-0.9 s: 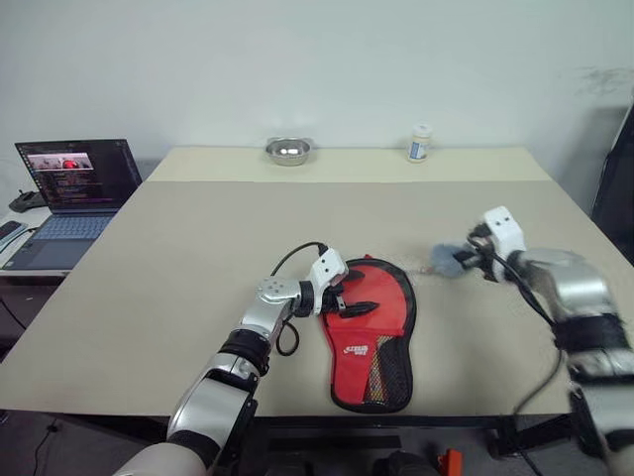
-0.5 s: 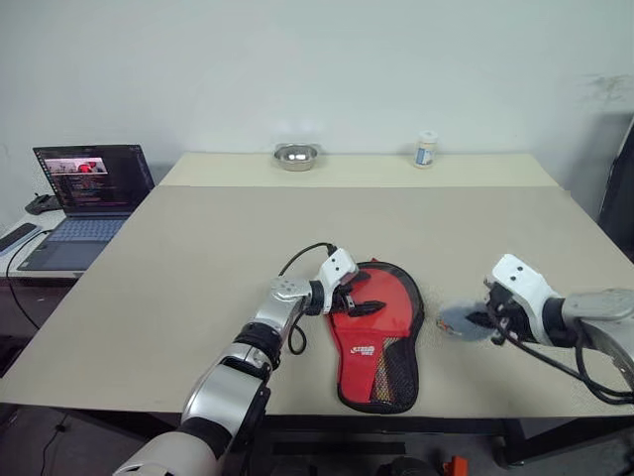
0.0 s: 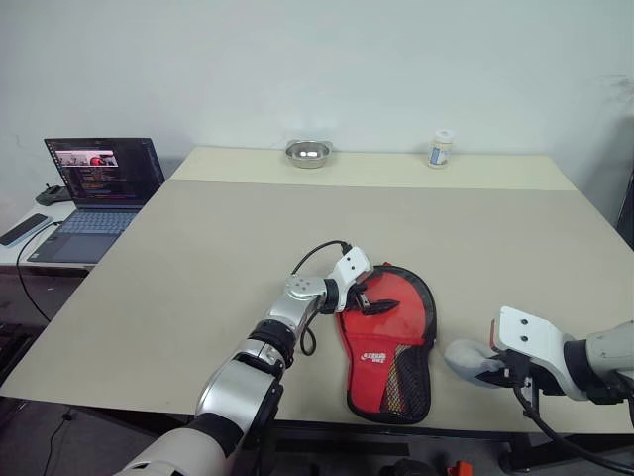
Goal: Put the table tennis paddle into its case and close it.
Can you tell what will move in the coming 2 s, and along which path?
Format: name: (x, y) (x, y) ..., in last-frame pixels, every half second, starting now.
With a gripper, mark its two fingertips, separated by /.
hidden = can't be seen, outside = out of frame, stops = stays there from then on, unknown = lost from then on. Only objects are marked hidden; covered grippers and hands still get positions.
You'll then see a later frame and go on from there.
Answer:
grey cloth wad: (474, 363) (477, 380) (474, 441) (452, 454) (412, 460)
left gripper: (380, 275)/(400, 302) (383, 275)/(403, 302) (383, 276)/(403, 302) (382, 276)/(402, 301) (331, 246)/(347, 276)
right gripper: (481, 359)/(475, 376) (485, 383)/(478, 403) (489, 445)/(483, 464) (470, 418)/(478, 463) (463, 268)/(447, 300)

